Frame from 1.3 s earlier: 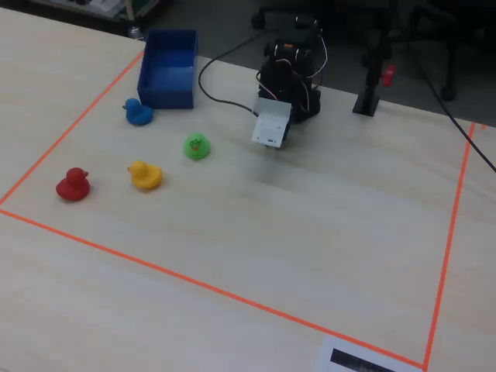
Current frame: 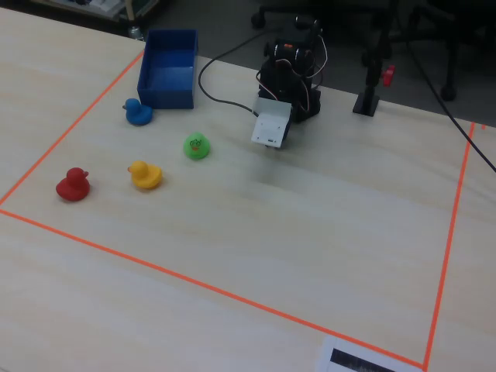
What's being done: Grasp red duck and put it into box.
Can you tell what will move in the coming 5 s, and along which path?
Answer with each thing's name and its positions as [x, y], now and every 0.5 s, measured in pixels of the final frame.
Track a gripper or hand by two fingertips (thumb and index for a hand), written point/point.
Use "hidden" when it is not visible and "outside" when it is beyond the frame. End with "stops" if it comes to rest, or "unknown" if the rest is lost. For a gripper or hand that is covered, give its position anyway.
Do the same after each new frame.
gripper: [269, 149]/[272, 149] [269, 149]/[272, 149] [269, 149]/[272, 149] [269, 149]/[272, 149] [269, 149]/[272, 149] [269, 149]/[272, 149] [269, 149]/[272, 149] [269, 149]/[276, 151] [243, 157]/[243, 157] [158, 143]/[161, 146] [90, 157]/[95, 167]

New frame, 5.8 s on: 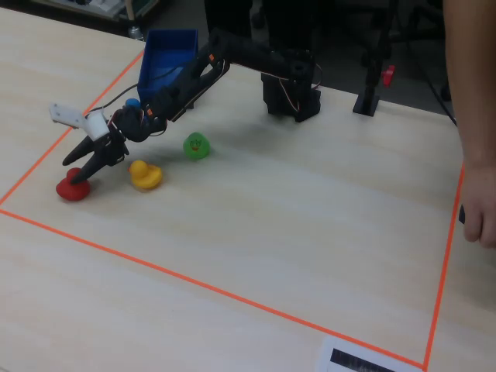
red rubber duck: [74, 185] [74, 185] [74, 185] [73, 186] [71, 184] [87, 129] [130, 51] [157, 52] [164, 66] [173, 77] [179, 80]
human hand: [466, 217]/[472, 239] [456, 211]/[460, 232] [453, 214]/[456, 236] [460, 224]/[466, 247] [467, 212]/[474, 234] outside outside outside outside outside outside
gripper: [59, 167]/[63, 182] [60, 171]/[65, 187] [64, 172]/[67, 187] [67, 175]/[69, 190] [68, 181]/[69, 184] [83, 128]/[83, 130] [131, 49]/[129, 51] [171, 50]/[169, 52] [162, 62]/[161, 64] [172, 60]/[167, 67] [154, 58]/[154, 58]

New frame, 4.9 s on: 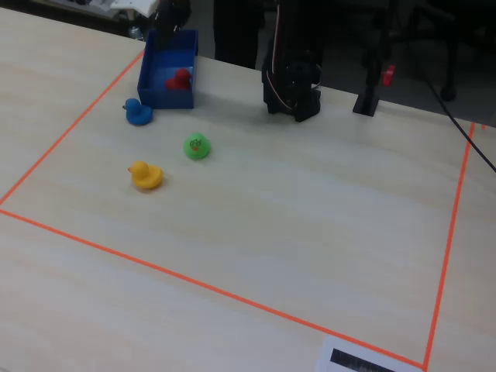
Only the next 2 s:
gripper: [159, 50]/[158, 50] [247, 125]/[247, 125] [268, 150]/[268, 150] stops

